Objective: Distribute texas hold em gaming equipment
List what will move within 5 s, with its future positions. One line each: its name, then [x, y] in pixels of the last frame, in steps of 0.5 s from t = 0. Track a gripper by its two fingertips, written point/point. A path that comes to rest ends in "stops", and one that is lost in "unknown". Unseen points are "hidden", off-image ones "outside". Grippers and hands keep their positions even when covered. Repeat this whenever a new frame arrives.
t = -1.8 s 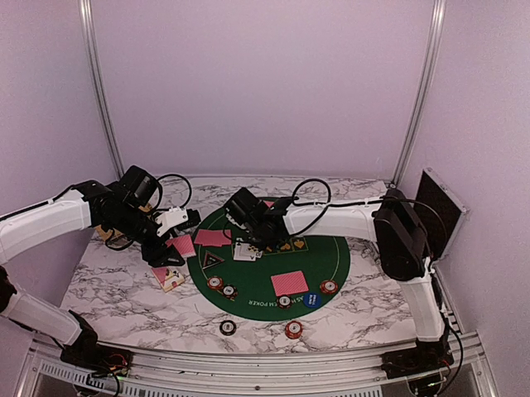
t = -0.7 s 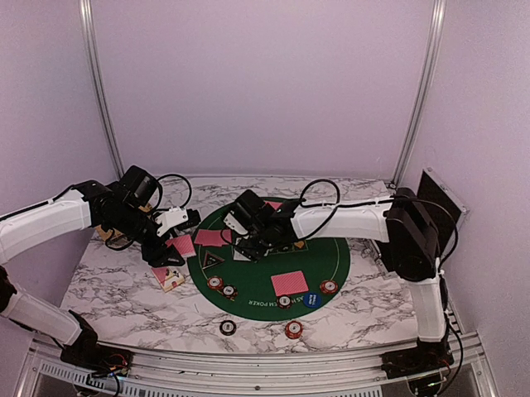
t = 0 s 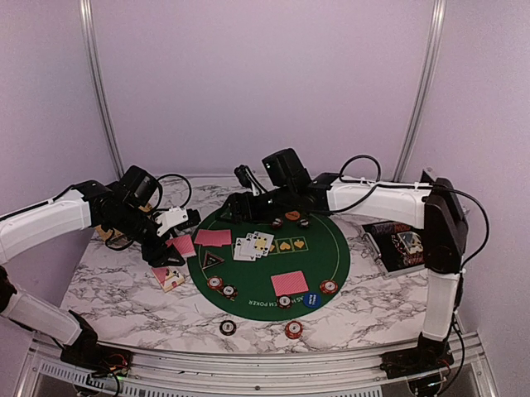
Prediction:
red-backed playing card: [181, 246] [181, 246] [181, 246] [181, 246] [181, 246] [182, 246] [186, 245] [190, 244] [197, 242] [235, 229] [266, 238]
robot's right gripper: [216, 218]/[238, 220] [195, 236]/[212, 250] [187, 244]/[202, 261] [176, 248]/[189, 265] [172, 250]/[184, 268] [176, 247]/[186, 260] [188, 243]/[193, 249] [198, 240]/[199, 242] [207, 240]/[207, 240] [249, 224]/[249, 224] [287, 228]/[287, 228]

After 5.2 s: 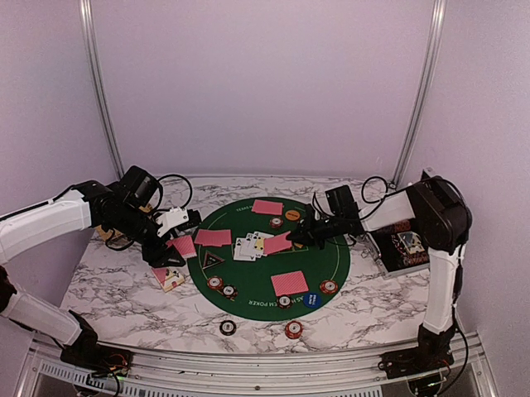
red-backed playing card: [181, 246] [181, 246] [181, 246] [181, 246] [181, 246] [181, 246] [181, 246] [185, 246] [196, 244] [215, 238] [257, 226]
robot's right gripper: [287, 238]/[287, 238] [284, 236]/[288, 240] [284, 225]/[297, 235] [225, 221]/[238, 235] [193, 245]/[205, 262] [184, 242]/[194, 260] [173, 247]/[182, 263] [184, 246]/[190, 257] [198, 242]/[200, 247] [214, 236]/[214, 237] [267, 218]/[267, 218]

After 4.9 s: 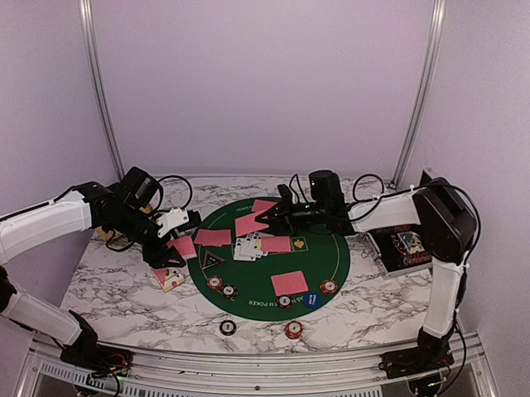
deck of red-backed cards: [181, 248] [168, 247] [164, 249] [161, 252] [160, 255] [157, 259] [147, 269] [137, 265] [139, 252] [147, 247] [155, 246]
red-backed playing card: [252, 223] [280, 238] stops
robot's left gripper: [179, 245]/[184, 265] [165, 244]/[171, 262] [160, 246]/[166, 264] [158, 250]/[164, 268] [156, 253]/[163, 270] [153, 255]/[160, 273] [140, 270]/[146, 287] [127, 265]/[137, 279] [131, 253]/[144, 264] [140, 248]/[153, 259] [149, 247]/[162, 258]
robot's right gripper: [257, 220]/[257, 220] [286, 234]/[286, 234] [291, 241]/[291, 241] [293, 240]/[293, 240] [286, 233]/[297, 237] [297, 230]/[312, 233] [297, 220]/[313, 224] [303, 228]/[320, 233] [308, 231]/[325, 237] [311, 233]/[327, 239] [313, 231]/[329, 238]

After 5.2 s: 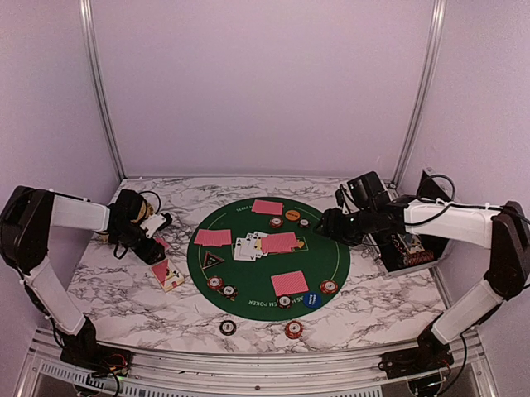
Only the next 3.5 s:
robot's left gripper: [149, 245]/[164, 258] [144, 229]/[164, 246] [124, 197]/[147, 212] [118, 230]/[143, 238] [119, 218]/[144, 223] [116, 221]/[141, 224] [113, 218]/[138, 220] [112, 218]/[138, 220]
robot's right gripper: [314, 230]/[330, 236] [317, 226]/[336, 234] [342, 207]/[371, 217] [386, 227]/[416, 235] [404, 223]/[435, 232] [397, 220]/[428, 225] [392, 217]/[422, 220] [396, 212]/[425, 218]

